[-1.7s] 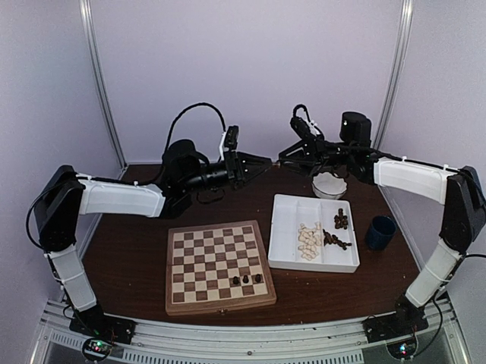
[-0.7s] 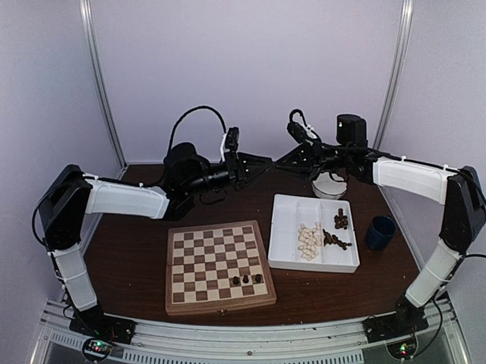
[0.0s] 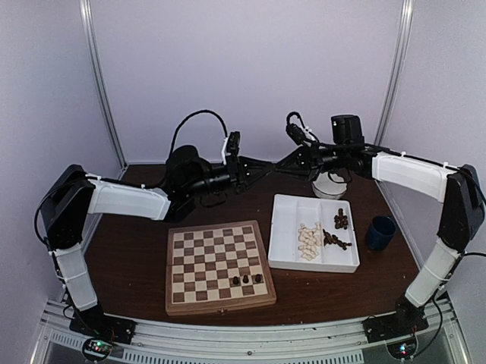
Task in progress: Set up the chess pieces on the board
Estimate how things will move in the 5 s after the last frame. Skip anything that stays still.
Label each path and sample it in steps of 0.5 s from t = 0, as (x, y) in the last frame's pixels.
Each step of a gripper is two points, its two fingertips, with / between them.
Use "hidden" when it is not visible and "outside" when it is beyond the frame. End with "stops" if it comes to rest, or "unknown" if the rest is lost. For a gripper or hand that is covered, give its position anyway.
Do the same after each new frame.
dark rook: (275, 167) (273, 217) hidden hidden hidden hidden hidden hidden hidden (260, 287) (260, 287)
robot's left gripper: (271, 168)/(271, 166) (247, 182)/(252, 175) (189, 182)/(207, 177) (183, 192)/(201, 188) (185, 195)/(203, 191) (186, 196)/(204, 192) (187, 199)/(205, 195) (187, 200)/(205, 196) (187, 200)/(205, 196) (193, 195)/(210, 193) (196, 197)/(213, 195)
robot's right gripper: (277, 168)/(276, 170) (285, 194)/(286, 194) (277, 273)/(276, 269) (267, 285)/(266, 281) (265, 288)/(263, 283) (265, 289)/(263, 285) (263, 288)/(261, 284) (263, 289)/(261, 282) (267, 284)/(264, 274) (322, 237)/(323, 230) (340, 242)/(343, 238)

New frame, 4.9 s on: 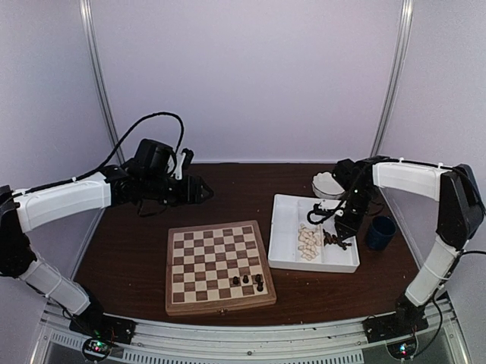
dark bishop: (339, 243) (339, 243) (339, 243) (338, 242) (335, 239) (332, 239) (330, 237) (327, 232) (326, 230) stops
robot's left gripper: (196, 196)/(213, 194) (197, 198)/(214, 196) (198, 197)/(214, 194) (198, 198)/(214, 196) (206, 196)/(221, 193) (232, 194)/(245, 190) (271, 205)/(282, 200) (314, 212)/(322, 207) (321, 221)/(327, 216) (325, 223)/(329, 220) (325, 222)/(327, 221)
robot's right gripper: (340, 239)/(343, 235) (339, 245)/(342, 241) (341, 246)/(344, 242) (340, 247)/(343, 244) (343, 236)/(345, 233) (332, 240)/(334, 238) (330, 241)/(331, 238) (331, 237)/(331, 233) stops

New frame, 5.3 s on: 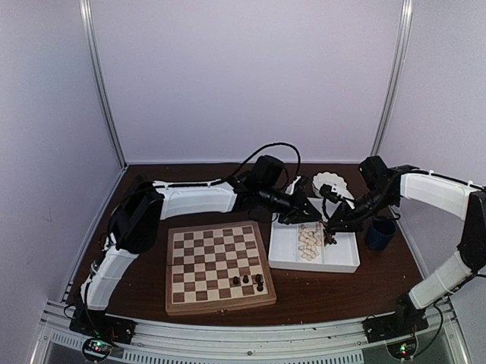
dark bishop: (324, 224) (298, 205) (257, 220) (223, 271) (223, 288) (228, 291) (234, 289) stops
robot's left gripper: (318, 219)/(319, 217) (295, 201)/(297, 200) (256, 212)/(258, 212) (223, 263)/(225, 265) (224, 281)/(226, 284) (226, 283)/(227, 286) (236, 283)/(237, 285) (236, 282)/(238, 285) (237, 284)/(238, 287) (234, 278)/(240, 290) (233, 223)/(244, 236)
robot's right gripper: (328, 231)/(329, 228) (339, 237)/(340, 234) (342, 244)/(344, 241) (341, 244)/(345, 239) (341, 244)/(345, 239) (341, 244)/(345, 239) (341, 244)/(345, 239) (341, 244)/(345, 239) (341, 244)/(345, 239) (341, 244)/(345, 240) (340, 233)/(345, 229)

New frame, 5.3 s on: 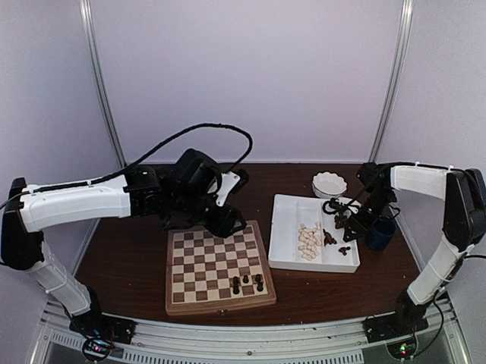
dark pawn: (333, 240) (333, 242) (333, 243) (332, 243) (332, 242) (331, 241) (331, 241) (330, 240) (330, 239) (332, 234) (336, 225)
tall dark chess piece: (327, 237) (327, 237) (327, 237) (327, 237) (327, 238) (327, 239) (327, 238) (328, 237) (329, 236) (331, 232) (336, 225)
robot's left gripper: (233, 217)/(245, 226) (236, 221)/(248, 229) (235, 220)/(247, 227) (235, 220)/(247, 227) (233, 221)/(245, 228) (230, 219)/(243, 226) (230, 219)/(243, 226) (230, 219)/(243, 226) (230, 219)/(243, 226) (230, 219)/(243, 226) (260, 215)/(273, 221)
robot's right gripper: (345, 240)/(349, 236) (341, 246)/(344, 242) (328, 238)/(331, 234) (327, 241)/(331, 237) (333, 244)/(334, 238) (332, 248)/(331, 242) (335, 252)/(334, 244) (336, 238)/(336, 231) (334, 238)/(335, 232) (336, 236)/(337, 234) (341, 225)/(342, 222)

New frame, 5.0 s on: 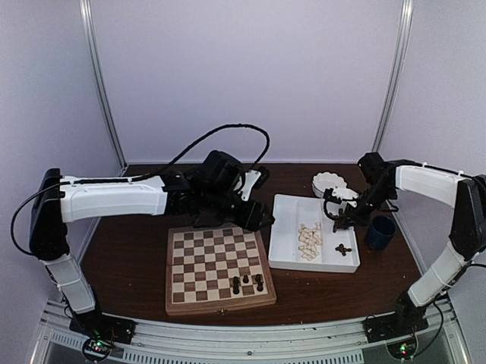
dark pawn: (336, 224) (335, 217) (335, 215) (332, 214) (302, 214) (246, 244) hidden hidden hidden hidden hidden
robot's left gripper: (260, 215)/(273, 221) (316, 203)/(325, 202) (330, 209)/(336, 207) (333, 210)/(335, 209) (302, 208)/(304, 208) (232, 244)/(234, 245) (227, 273)/(228, 275) (224, 277)/(225, 279) (226, 277)/(228, 279) (226, 278)/(228, 281) (221, 279)/(225, 285)

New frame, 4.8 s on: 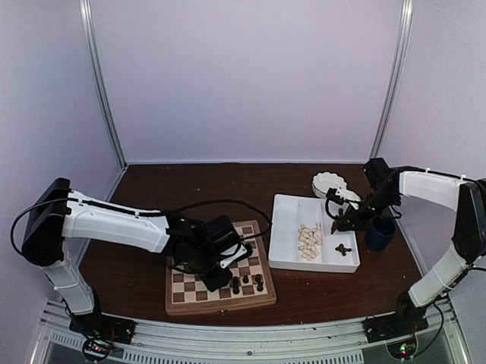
tall dark chess piece: (334, 227) (335, 228) (332, 208) (328, 187) (329, 185) (326, 186) stops
robot's left gripper: (223, 279)/(226, 284) (218, 270)/(225, 279) (255, 212)/(267, 223) (299, 194)/(307, 192) (300, 191)/(299, 180) (316, 194)/(312, 181) (322, 192)/(319, 180) (321, 188)/(318, 179) (319, 190)/(316, 182) stops
robot's right gripper: (339, 229)/(340, 226) (339, 229)/(340, 227) (337, 211)/(338, 209) (334, 188)/(335, 186) (335, 188)/(335, 186) (333, 189)/(333, 188) stops

